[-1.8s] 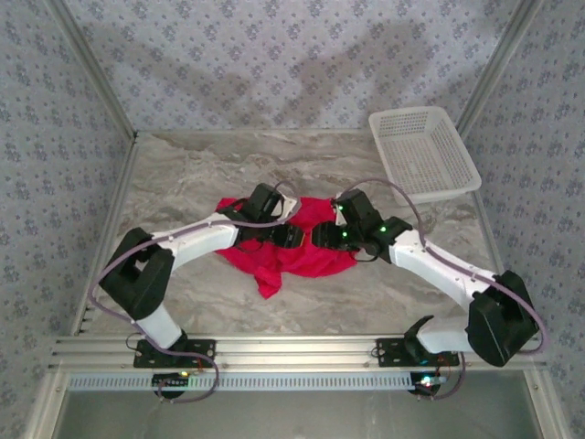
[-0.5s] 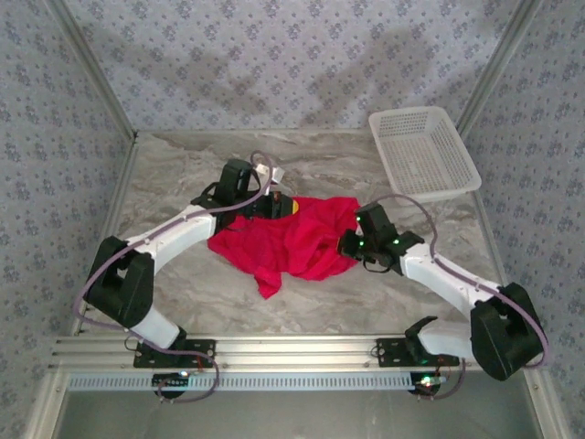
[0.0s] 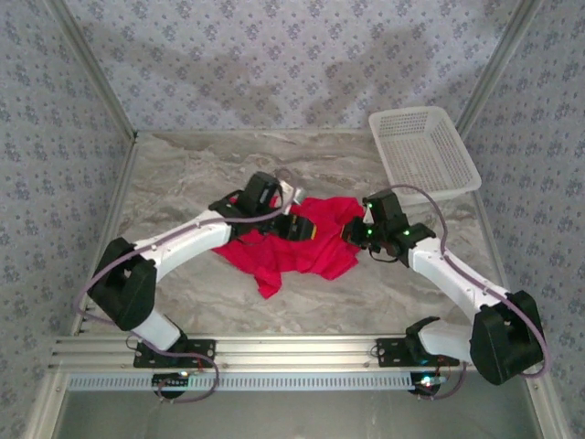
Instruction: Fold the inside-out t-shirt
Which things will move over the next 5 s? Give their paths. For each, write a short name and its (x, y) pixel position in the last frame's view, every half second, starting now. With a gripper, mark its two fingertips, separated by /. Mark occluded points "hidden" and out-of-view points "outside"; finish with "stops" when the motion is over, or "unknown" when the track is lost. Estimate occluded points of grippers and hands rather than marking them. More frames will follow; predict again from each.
red t-shirt: (285, 237) (285, 237) (285, 237) (285, 236) (285, 236) (285, 236) (285, 236) (286, 236) (287, 235) (289, 233) (294, 224)
robot's left gripper: (303, 229)/(314, 232) (311, 244)/(317, 247) (322, 217)/(322, 217) (324, 210)/(324, 210) (322, 209)/(322, 209) (322, 211)/(322, 211) (297, 204)/(305, 201) (238, 246)/(269, 244) (247, 269)/(267, 262) (255, 235)/(255, 235) (191, 162)/(191, 162)
robot's right gripper: (344, 234)/(344, 234) (342, 236)/(342, 236) (343, 243)/(343, 243) (341, 235)/(349, 238) (318, 234)/(332, 237) (302, 228)/(314, 229) (332, 217)/(332, 217) (359, 211)/(359, 211) (360, 213)/(360, 213) (372, 209)/(372, 209) (400, 164)/(400, 164)

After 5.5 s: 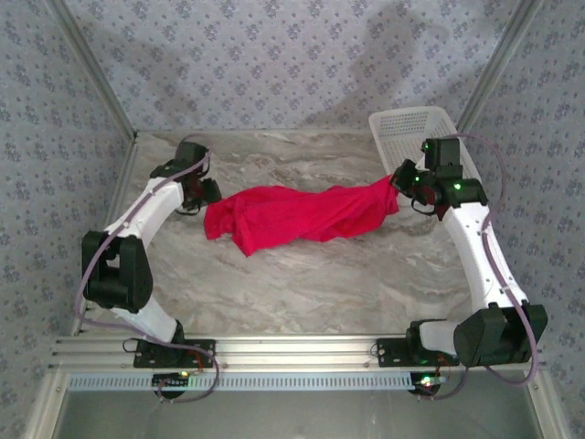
red t-shirt: (299, 214) (298, 214) (298, 214) (298, 214) (297, 214) (296, 213) (291, 197) (281, 166) (298, 200) (298, 231) (293, 237)
robot's left gripper: (200, 202)/(214, 197) (246, 239)/(261, 236) (244, 244)/(253, 241) (234, 241)/(234, 241) (232, 240)/(251, 236) (238, 243)/(239, 243) (211, 169)/(211, 169) (152, 98)/(152, 98) (178, 113)/(178, 113) (190, 164)/(193, 161) (212, 219)/(228, 215)
robot's right gripper: (396, 178)/(396, 178) (392, 180)/(392, 180) (390, 179)/(390, 180) (390, 179)/(390, 179) (390, 179)/(390, 179) (389, 180)/(389, 180) (399, 158)/(399, 158) (424, 118)/(424, 118) (416, 128)/(416, 128) (366, 154)/(366, 154) (347, 174)/(363, 180)

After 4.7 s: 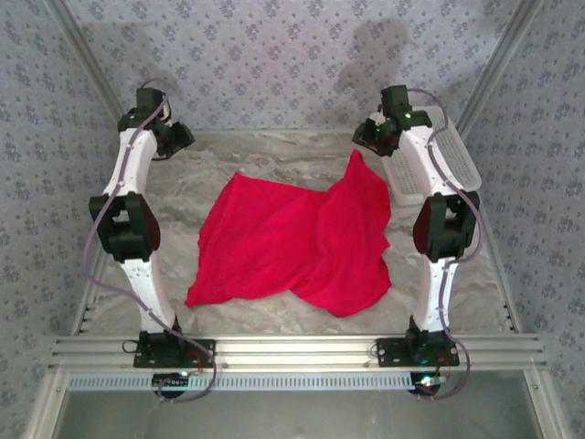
red t-shirt: (295, 240) (292, 236) (288, 233) (290, 217) (290, 215) (286, 218) (281, 221) (280, 219) (278, 217) stops
robot's left gripper: (180, 148)/(190, 142) (227, 241)/(242, 237) (207, 226)/(216, 221) (172, 208)/(182, 203) (230, 247)/(239, 243) (203, 246)/(210, 242) (187, 233)/(194, 230) (271, 214)/(289, 216) (314, 220)/(328, 223) (324, 226)/(324, 226) (302, 202)/(302, 202)
robot's right gripper: (357, 141)/(368, 147) (339, 214)/(356, 218) (349, 240)/(360, 244) (351, 210)/(365, 213) (349, 266)/(368, 271) (352, 253)/(352, 253) (353, 222)/(353, 222) (352, 212)/(365, 217) (363, 236)/(370, 240) (342, 236)/(353, 242) (358, 250)/(358, 250)

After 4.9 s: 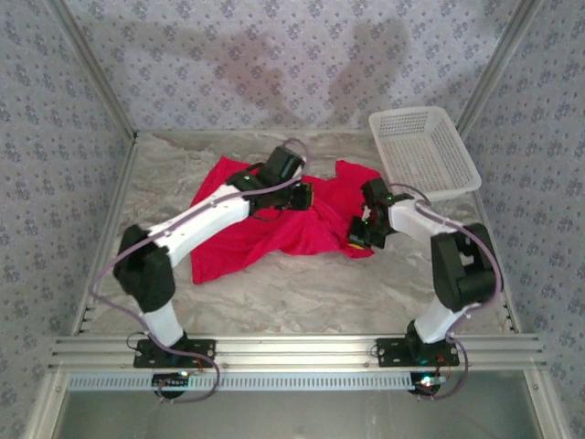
robot's left gripper: (308, 200)/(308, 200) (303, 226)/(303, 226) (304, 224)/(304, 224) (309, 209)/(309, 209) (311, 212)/(311, 212) (309, 211)/(309, 211) (301, 198)/(301, 198) (299, 216)/(299, 216) (297, 217)/(297, 217) (295, 209)/(295, 209) (302, 201)/(302, 201)
robot's right gripper: (352, 244)/(353, 244) (342, 248)/(353, 251) (333, 242)/(335, 242) (354, 209)/(354, 209) (344, 209)/(351, 211) (320, 219)/(330, 223) (326, 219)/(326, 219) (329, 268)/(336, 269) (322, 220)/(340, 225) (338, 209)/(338, 209) (359, 215)/(359, 215)

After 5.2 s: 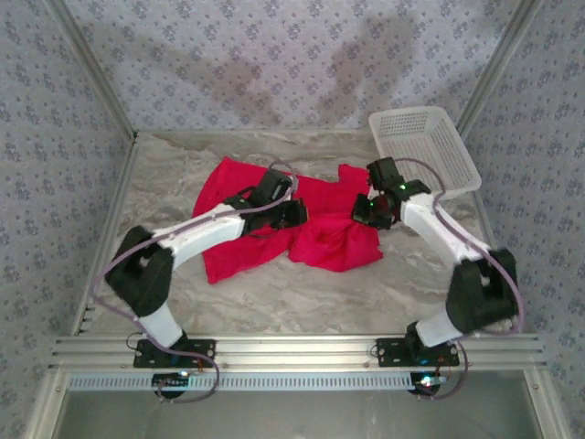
robot's left gripper: (304, 216)/(304, 216) (298, 219)/(298, 219) (298, 218)/(298, 218) (297, 213)/(297, 213) (305, 210)/(305, 210) (297, 223)/(309, 225) (316, 221)/(326, 223) (316, 215)/(321, 215) (318, 208)/(318, 208) (313, 206)/(313, 206) (309, 186)/(309, 186)
robot's right gripper: (358, 219)/(358, 219) (338, 213)/(349, 215) (315, 223)/(325, 226) (319, 219)/(319, 219) (327, 209)/(327, 209) (325, 210)/(325, 210) (324, 207)/(324, 207) (323, 207)/(323, 207) (328, 226)/(339, 233) (318, 221)/(318, 221) (335, 243)/(335, 243)

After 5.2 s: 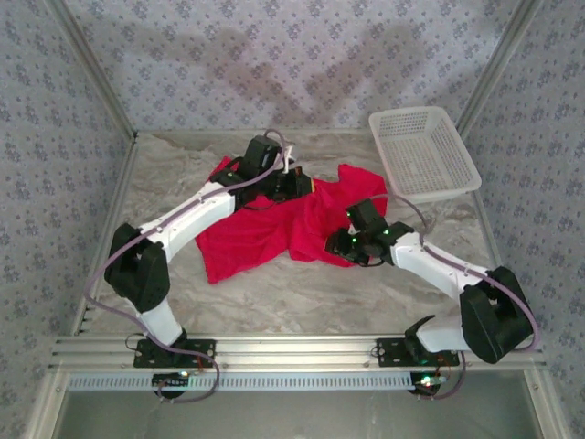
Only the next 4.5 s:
robot's left gripper: (312, 189)/(312, 189) (311, 195)/(311, 195) (309, 195)/(309, 195) (301, 174)/(301, 174) (313, 180)/(313, 180) (313, 188)/(313, 188) (310, 187)/(310, 187) (245, 217)/(254, 215) (224, 278)/(237, 272) (220, 277)/(234, 270)
robot's right gripper: (328, 249)/(338, 253) (316, 218)/(319, 219) (314, 203)/(316, 204) (328, 203)/(328, 203) (333, 242)/(341, 245) (319, 200)/(334, 207) (314, 198)/(314, 198) (364, 190)/(364, 190) (352, 193)/(352, 193) (351, 193)/(351, 193)

